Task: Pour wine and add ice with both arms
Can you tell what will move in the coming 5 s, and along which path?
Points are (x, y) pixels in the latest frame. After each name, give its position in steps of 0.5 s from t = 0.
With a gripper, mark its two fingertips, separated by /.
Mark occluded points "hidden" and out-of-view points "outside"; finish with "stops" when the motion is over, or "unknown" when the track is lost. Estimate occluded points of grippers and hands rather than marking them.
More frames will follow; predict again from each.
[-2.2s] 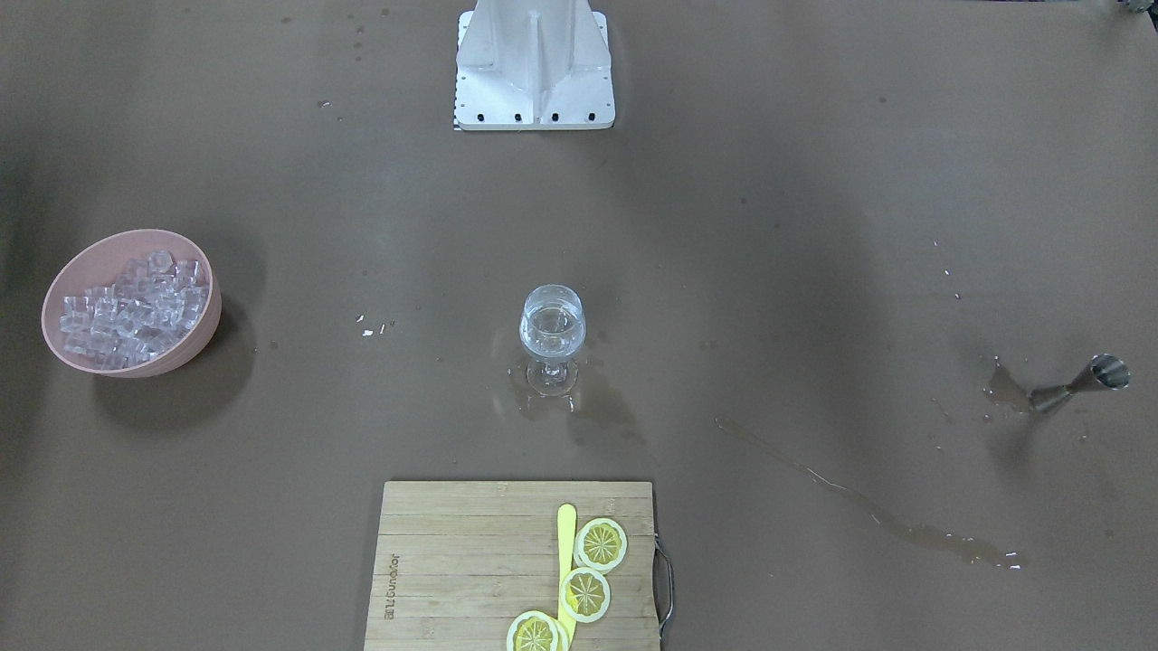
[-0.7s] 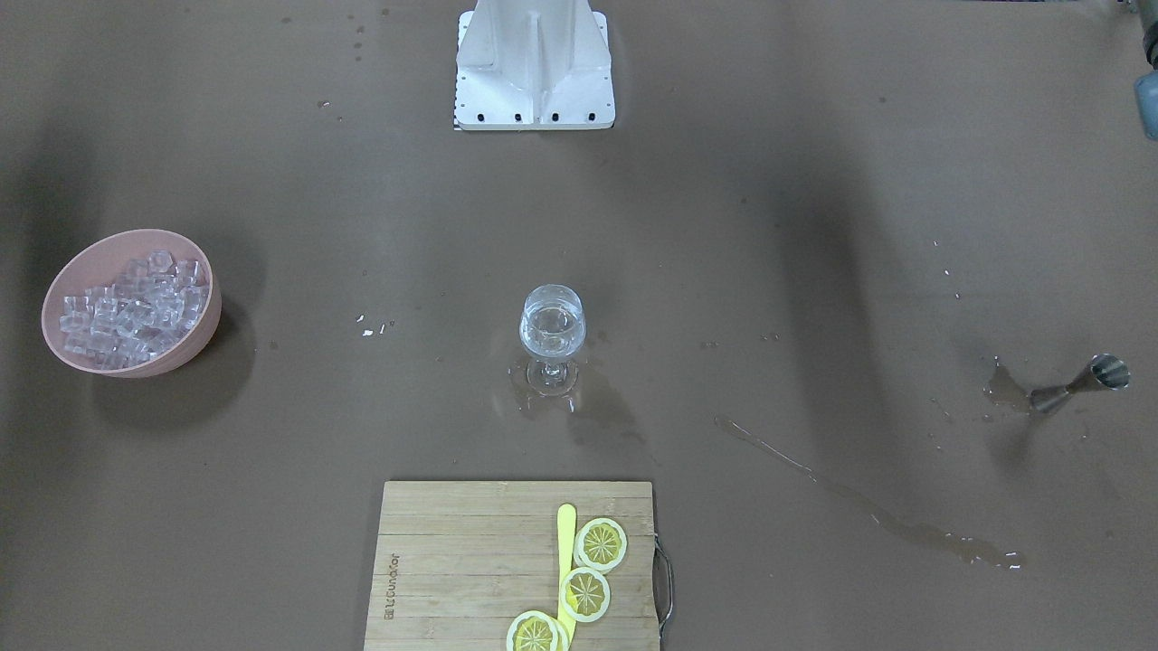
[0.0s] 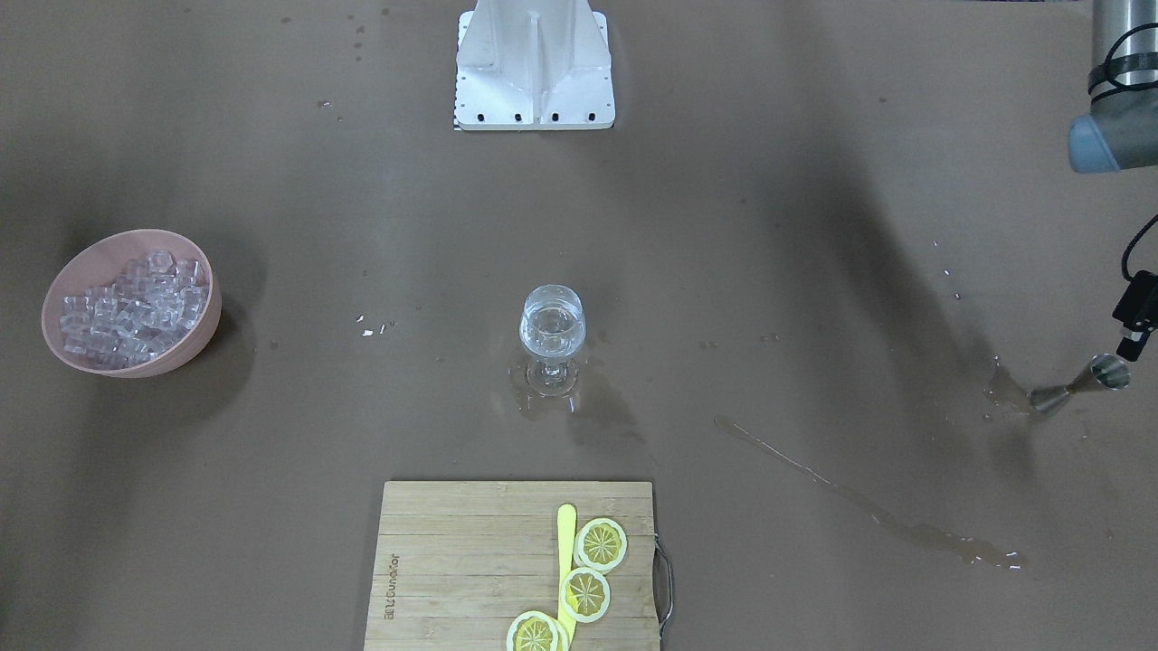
robot's left gripper: outside/(1125, 358) (1147, 372)/(1083, 371) (1127, 375)/(1062, 374) (1117, 375)/(1051, 375) (1109, 381)/(1047, 382) (1101, 391)/(1047, 392) (1089, 396)/(1057, 396) (1083, 395)/(1066, 395) (1078, 396)/(1063, 396) (1063, 398)/(1047, 397) (1063, 423)/(1047, 421)
robot's right gripper: outside (35, 300)/outside (96, 314)/(20, 305) (120, 339)/(44, 330) (125, 312)/(51, 303) (163, 312)/(92, 303) (172, 332)/(102, 325) (177, 336)/(111, 330) (176, 338)/(125, 333) (163, 337)/(147, 335) (159, 335)/(154, 334)

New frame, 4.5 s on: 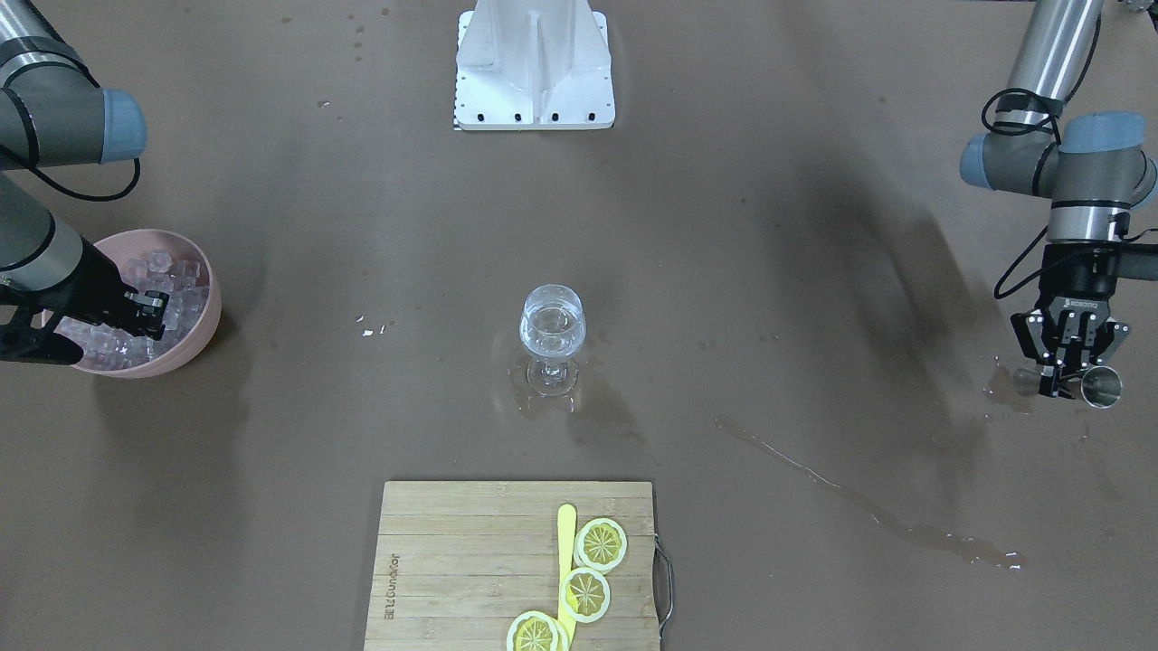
steel jigger: (1073, 385) (1081, 386) (1057, 374) (966, 332) (809, 291) (682, 259) (666, 259) (650, 259) (634, 263) (618, 267) (610, 270)
robot's left gripper: (1063, 398)/(1048, 397) (1063, 421)/(1046, 419) (1075, 392)/(1055, 390) (975, 357)/(953, 357) (770, 318)/(748, 319) (697, 281)/(678, 284) (694, 279)/(676, 284) (676, 279)/(659, 286) (647, 289)/(632, 296) (632, 284)/(618, 292) (635, 285)/(624, 293)
robot's right gripper: (163, 337)/(147, 336) (159, 335)/(154, 334) (171, 333)/(140, 331) (176, 329)/(128, 325) (184, 323)/(140, 319) (181, 323)/(151, 320) (176, 323)/(161, 321) (171, 321)/(171, 321) (177, 319)/(164, 317) (187, 314)/(129, 309) (185, 313)/(122, 307)

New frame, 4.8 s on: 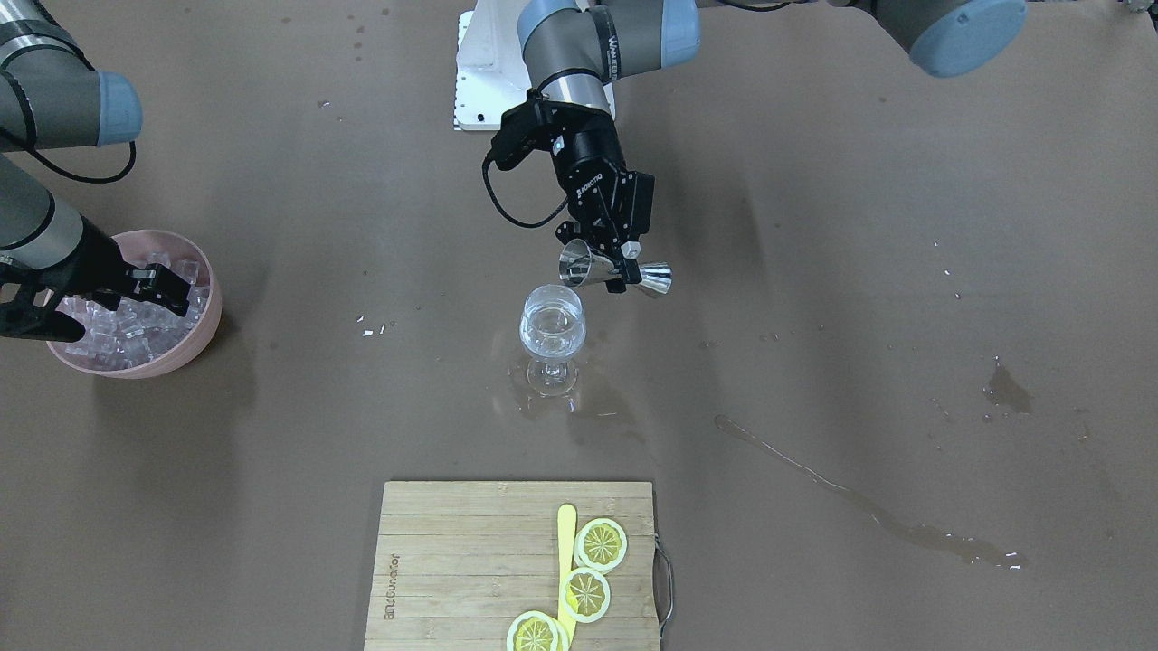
steel jigger: (610, 269) (610, 271) (610, 273) (610, 276) (613, 284) (607, 265) (662, 273) (811, 329) (959, 373) (1108, 416) (1149, 411)
robot's left gripper: (634, 285)/(621, 292) (635, 284)/(625, 292) (636, 285)/(627, 293) (630, 287)/(622, 295) (634, 295)/(626, 303) (617, 284)/(607, 293) (674, 272)/(658, 279) (843, 346)/(822, 349) (1073, 388)/(1050, 392) outside/(1148, 447) outside
robot's right gripper: (186, 313)/(123, 307) (184, 314)/(124, 309) (175, 314)/(145, 312) (177, 313)/(147, 311) (162, 311)/(151, 310) (159, 312)/(148, 311) (173, 316)/(125, 311) (177, 318)/(122, 312) (174, 318)/(124, 314) (171, 319)/(132, 317) (162, 319)/(147, 318)

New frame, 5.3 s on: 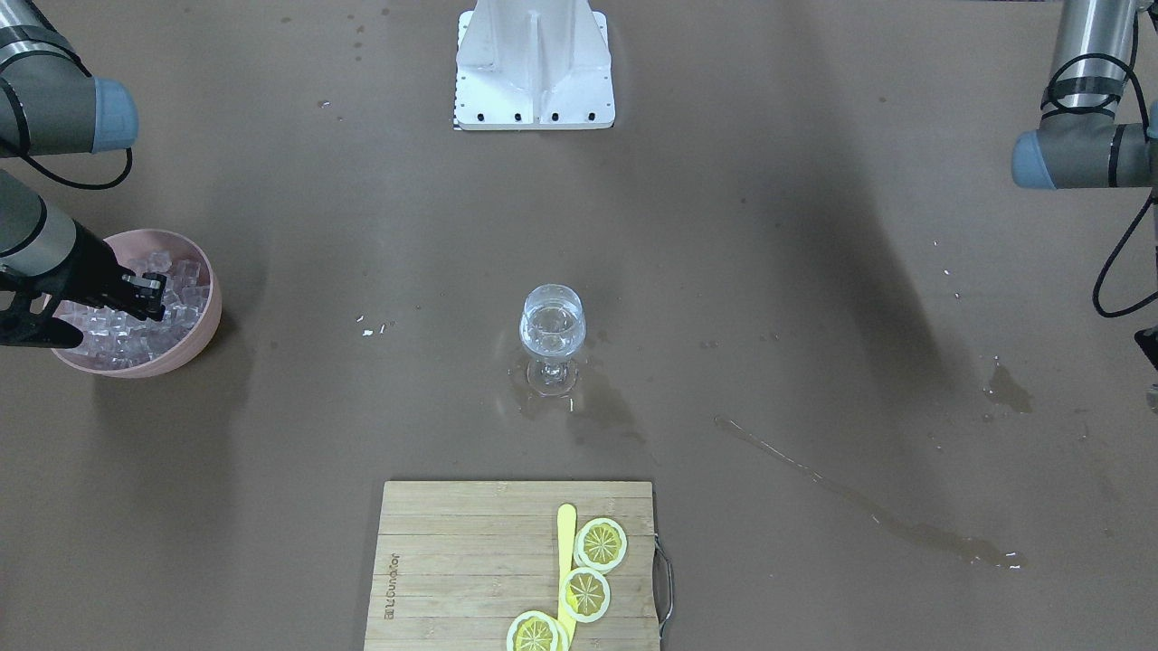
steel jigger: (1154, 398) (1108, 392) (1061, 386) (1032, 380) (1023, 373) (1014, 366) stops
clear ice cube: (154, 315) (154, 315) (154, 315) (154, 315) (154, 315) (154, 315) (152, 303) (150, 291) (229, 284) (310, 289) (395, 319)
robot's left gripper: outside (1116, 409)/(1099, 410) (1044, 399)/(1028, 400) (1027, 400)/(1012, 402) (1019, 398)/(1003, 400) (1020, 389)/(975, 389) (1035, 368)/(972, 367) (1071, 334)/(1005, 334) (1113, 267)/(1047, 263) outside/(1113, 250) outside
robot's right gripper: (164, 318)/(151, 317) (166, 318)/(153, 318) (172, 321)/(136, 318) (176, 322)/(132, 319) (175, 322)/(139, 320) (169, 321)/(153, 320) (163, 316)/(147, 315) (168, 288)/(150, 286) (242, 273)/(223, 270) (326, 286)/(306, 283) (409, 324)/(389, 319)

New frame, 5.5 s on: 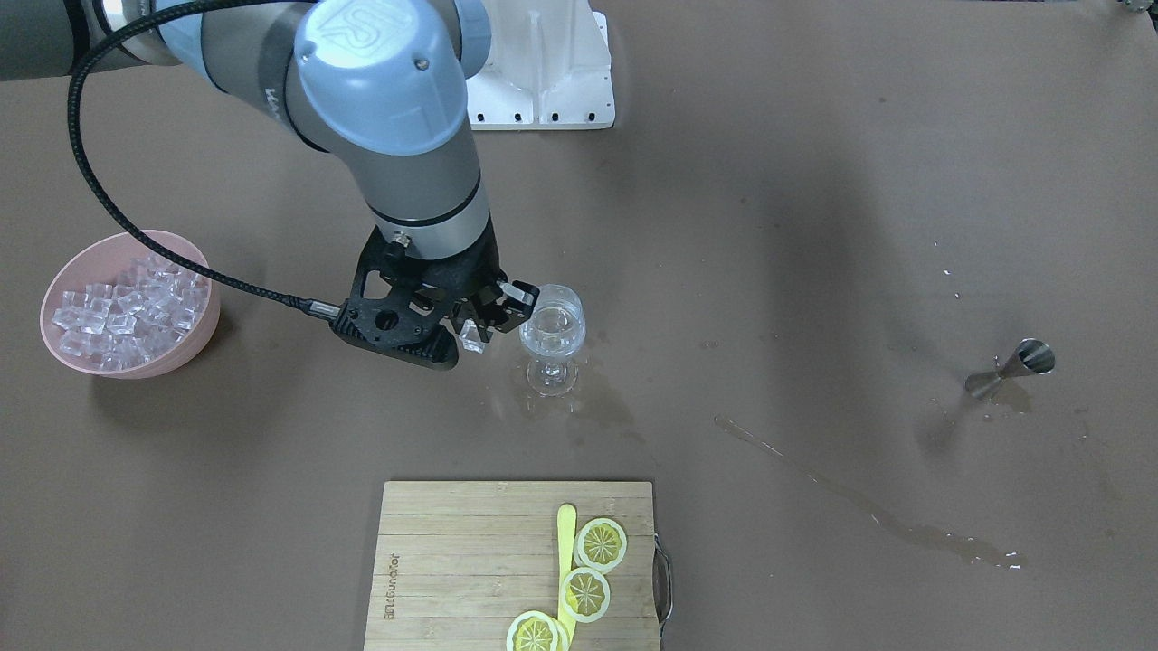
clear ice cube: (472, 336) (556, 340) (566, 325) (566, 307) (562, 309) (557, 315) (553, 322) stops
robot's right gripper: (485, 343)/(465, 337) (555, 349)/(535, 343) (571, 335)/(551, 329) (573, 315)/(554, 310) (568, 318)/(549, 313) (580, 318)/(543, 308) (581, 327)/(505, 308) (418, 391)/(325, 379) (155, 440)/(51, 441) outside outside

